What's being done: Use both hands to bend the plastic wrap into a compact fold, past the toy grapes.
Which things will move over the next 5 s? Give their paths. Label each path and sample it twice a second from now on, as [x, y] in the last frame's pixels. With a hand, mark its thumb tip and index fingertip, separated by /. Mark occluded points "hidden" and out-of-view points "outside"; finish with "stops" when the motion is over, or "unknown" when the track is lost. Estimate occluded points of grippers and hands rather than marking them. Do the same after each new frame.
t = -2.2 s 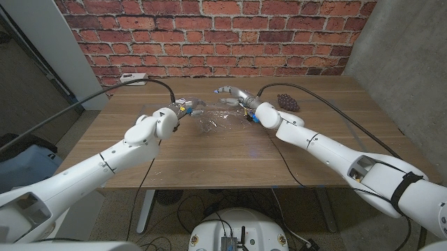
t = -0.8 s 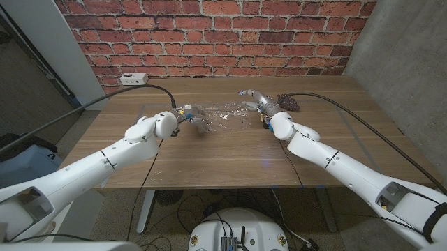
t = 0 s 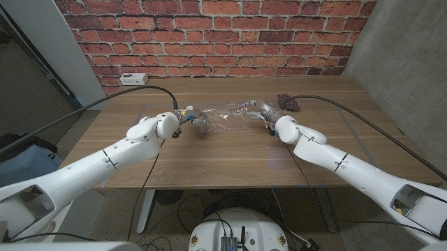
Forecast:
clear plastic wrap: [223, 117] [223, 117] [223, 117] [223, 117] [223, 117] [222, 117] [221, 117] [219, 116] [217, 117] [214, 118] [212, 119]
right robot hand: [245, 114]/[243, 105] [247, 119]/[245, 109] [248, 124]/[246, 111] [247, 126]/[246, 112] [246, 125]/[245, 115] [245, 122]/[243, 116] [244, 118]/[242, 113] [242, 114]/[240, 111] [237, 110]/[234, 107] [231, 107]/[228, 104] [225, 108]/[221, 105]

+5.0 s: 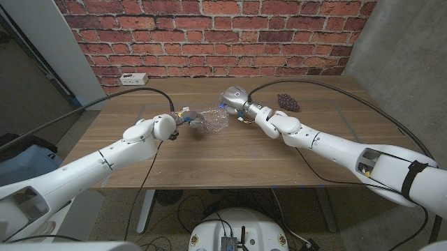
clear plastic wrap: [212, 119] [209, 119] [206, 120] [203, 121] [201, 122] [199, 123] [198, 124] [198, 124] [198, 125] [196, 126] [195, 127]
left robot hand: [202, 123]/[203, 119] [201, 124]/[203, 120] [201, 125]/[203, 120] [201, 126]/[203, 121] [202, 127]/[203, 122] [202, 128]/[203, 123] [202, 127]/[201, 121] [197, 124]/[194, 115] [190, 123]/[185, 114] [185, 120]/[180, 114] [183, 118]/[180, 113]
right robot hand: [225, 108]/[221, 105] [219, 106]/[215, 103] [215, 106]/[210, 102] [211, 107]/[205, 104] [207, 110]/[199, 106] [203, 112]/[194, 109] [202, 112]/[191, 110] [202, 112]/[191, 111] [201, 113]/[192, 112] [199, 115]/[190, 114] [195, 117]/[186, 114]

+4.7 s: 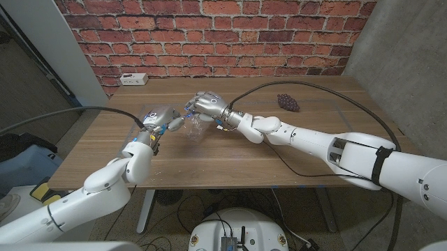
clear plastic wrap: [196, 126] [194, 127] [193, 126] [192, 124] [188, 119] [186, 112] [187, 111] [189, 118] [189, 122] [189, 117] [186, 113]
right robot hand: [197, 116]/[188, 114] [194, 118]/[184, 113] [193, 116]/[184, 109] [192, 117]/[184, 109] [190, 118]/[181, 106] [189, 116]/[178, 99] [190, 115]/[180, 97] [191, 116]/[181, 103] [192, 117]/[186, 108] [191, 112]/[183, 102] [188, 106]/[182, 97]

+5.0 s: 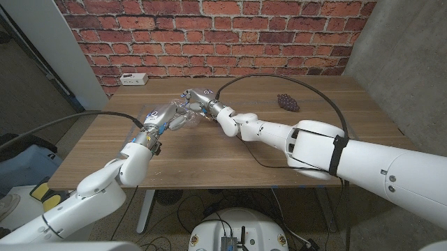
clear plastic wrap: [186, 113] [187, 111] [187, 109] [188, 108] [188, 109] [188, 109] [190, 109] [191, 110] [194, 111] stops
left robot hand: [186, 116]/[185, 110] [182, 121]/[179, 114] [178, 123]/[175, 115] [181, 123]/[179, 115] [183, 121]/[181, 114] [185, 119]/[182, 112] [186, 118]/[184, 111] [189, 118]/[186, 111] [192, 119]/[188, 112] [193, 118]/[189, 110] [193, 114]/[190, 107]
right robot hand: [188, 106]/[182, 97] [190, 102]/[187, 95] [192, 100]/[190, 92] [192, 99]/[190, 90] [189, 102]/[186, 92] [187, 101]/[185, 93] [188, 98]/[187, 92] [190, 94]/[186, 89] [188, 96]/[182, 92] stops

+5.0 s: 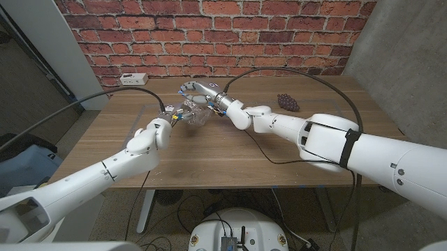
left robot hand: [193, 114]/[190, 107] [192, 112]/[189, 106] [189, 110]/[185, 105] [189, 108]/[186, 103] [190, 106]/[187, 102] [191, 105]/[189, 101] [192, 104]/[189, 101] [193, 103]/[189, 100] [193, 102]/[189, 99] stops
right robot hand: [186, 96]/[180, 92] [184, 95]/[179, 91] [183, 97]/[177, 93] [183, 101]/[176, 96] [185, 106]/[180, 100] [188, 110]/[184, 104] [189, 116]/[187, 108] [190, 121]/[189, 111] [191, 122]/[191, 112] [192, 118]/[191, 108] [193, 112]/[191, 101]

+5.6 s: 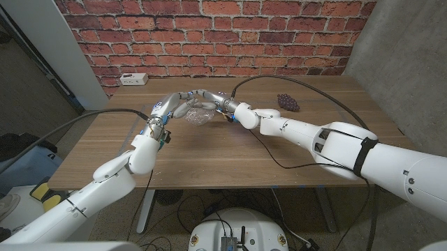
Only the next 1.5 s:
right robot hand: [195, 105]/[190, 93] [200, 96]/[197, 86] [207, 88]/[207, 79] [214, 84]/[216, 76]

